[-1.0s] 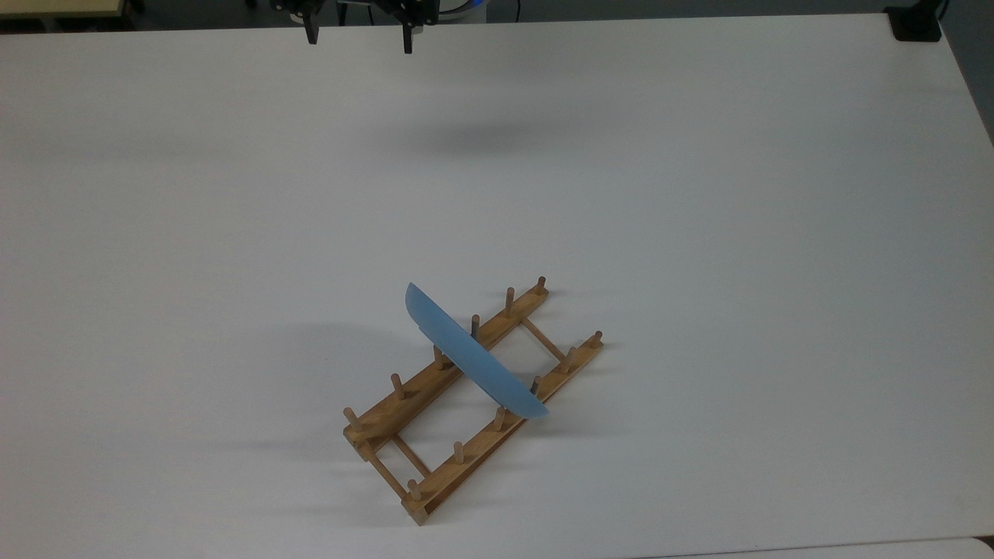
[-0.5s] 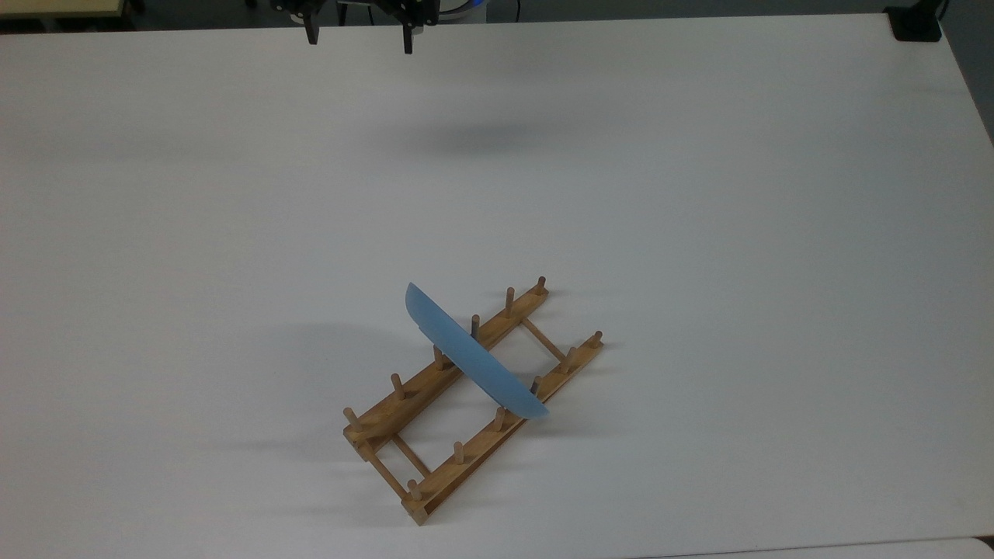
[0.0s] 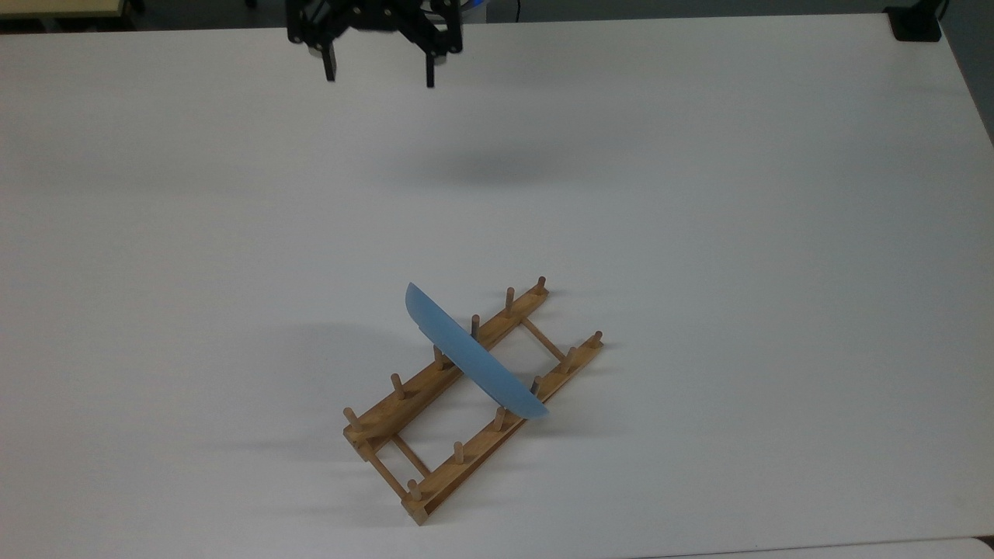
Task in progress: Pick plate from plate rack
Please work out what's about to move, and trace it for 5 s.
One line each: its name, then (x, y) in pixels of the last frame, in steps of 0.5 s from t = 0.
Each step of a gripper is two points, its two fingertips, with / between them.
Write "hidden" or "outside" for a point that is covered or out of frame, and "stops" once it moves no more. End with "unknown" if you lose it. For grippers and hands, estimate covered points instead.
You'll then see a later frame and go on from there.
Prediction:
blue plate: (474, 353) (474, 353) (474, 353) (474, 353) (482, 355) (478, 323) (474, 237) (459, 144) (432, 126) (418, 136) (415, 138)
wooden plate rack: (469, 398) (469, 398) (469, 398) (471, 399) (490, 410) (497, 415) stops
gripper: (339, 83)/(429, 89) (373, 218)/(463, 229) (396, 290)/(449, 300) (403, 304)/(438, 311) (405, 308)/(412, 310) (365, 260)/(372, 262) (392, 202)/(399, 202) (382, 157)/(386, 154) (367, 174)/(370, 171) (353, 189)/(375, 170) (316, 157)/(387, 131)

